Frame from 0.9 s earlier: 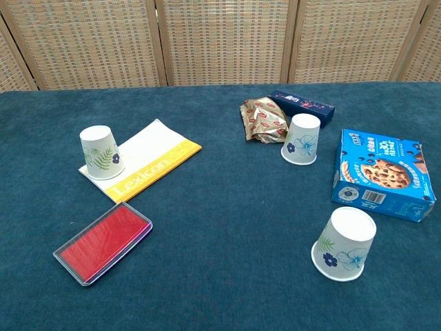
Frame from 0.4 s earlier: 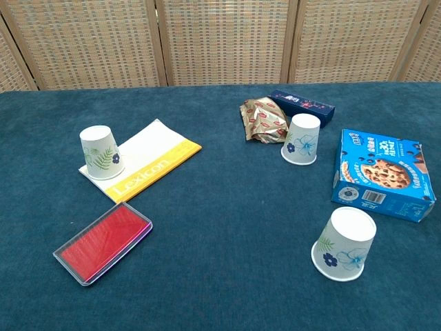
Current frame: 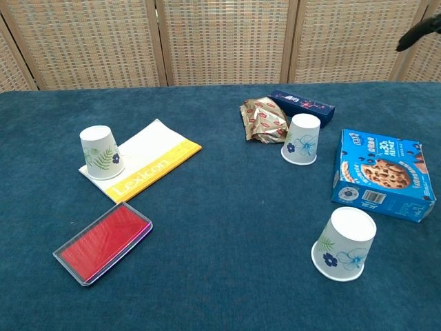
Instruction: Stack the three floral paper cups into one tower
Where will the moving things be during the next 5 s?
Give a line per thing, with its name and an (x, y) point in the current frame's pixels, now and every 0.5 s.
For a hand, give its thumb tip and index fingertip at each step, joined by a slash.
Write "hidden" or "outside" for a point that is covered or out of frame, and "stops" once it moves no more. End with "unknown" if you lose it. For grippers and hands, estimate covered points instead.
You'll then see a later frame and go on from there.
white floral paper cup: (301, 140) (301, 140) (301, 140) (299, 137) (296, 124) (324, 128) (363, 182) (366, 194) (359, 217) (345, 240) (345, 240)
right robot hand: (440, 86)/(398, 50) (318, 105)/(294, 72) (302, 127)/(286, 101) (302, 132)/(290, 113) (303, 119)/(287, 98) (344, 124)/(310, 99) (393, 184)/(344, 153) (402, 198)/(346, 164) (421, 210)/(340, 154) (440, 171)/(360, 95) (440, 107)/(408, 42)

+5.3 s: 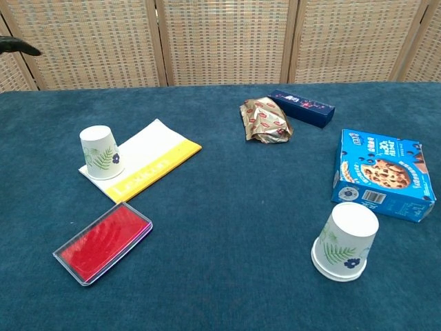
white floral paper cup: (102, 153) (102, 153) (102, 153) (102, 150) (116, 140) (215, 127) (328, 156) (358, 179) (359, 200) (350, 227) (347, 236)
left robot hand: (0, 114)/(40, 54) (79, 143)/(120, 99) (87, 151)/(120, 120) (89, 148)/(114, 123) (103, 139)/(122, 116) (196, 125)/(225, 91) (306, 155)/(348, 119) (338, 177)/(385, 147) (342, 198)/(387, 173) (338, 187)/(426, 119) (216, 123)/(289, 45)

